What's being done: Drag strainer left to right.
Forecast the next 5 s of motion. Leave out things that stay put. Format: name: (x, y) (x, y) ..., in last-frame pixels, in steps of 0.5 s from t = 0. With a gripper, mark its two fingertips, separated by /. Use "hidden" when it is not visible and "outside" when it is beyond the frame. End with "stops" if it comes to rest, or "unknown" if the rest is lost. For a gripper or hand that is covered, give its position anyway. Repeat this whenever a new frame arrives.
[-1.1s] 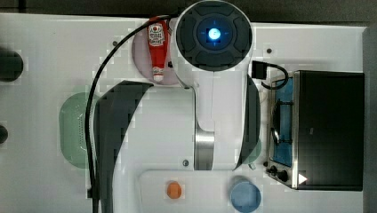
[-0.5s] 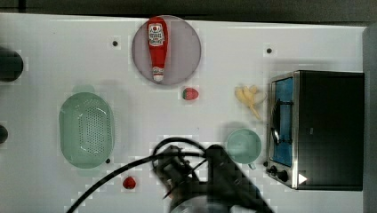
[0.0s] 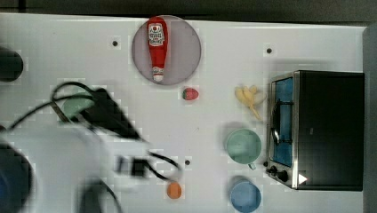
green oval strainer: (87, 130) (87, 130) (87, 130) (88, 129) (89, 128) (92, 129) (96, 129) (114, 128) (131, 125) (152, 126) (170, 127)
gripper: (129, 158)/(104, 123) (67, 160)/(54, 131) (63, 150)/(56, 123) (89, 142)/(87, 118) (108, 137)/(109, 114) (106, 135)/(106, 111) (115, 140)/(115, 116) (133, 137)/(134, 114) (154, 132)/(155, 108) (170, 131)/(170, 107) (189, 135)/(188, 112)

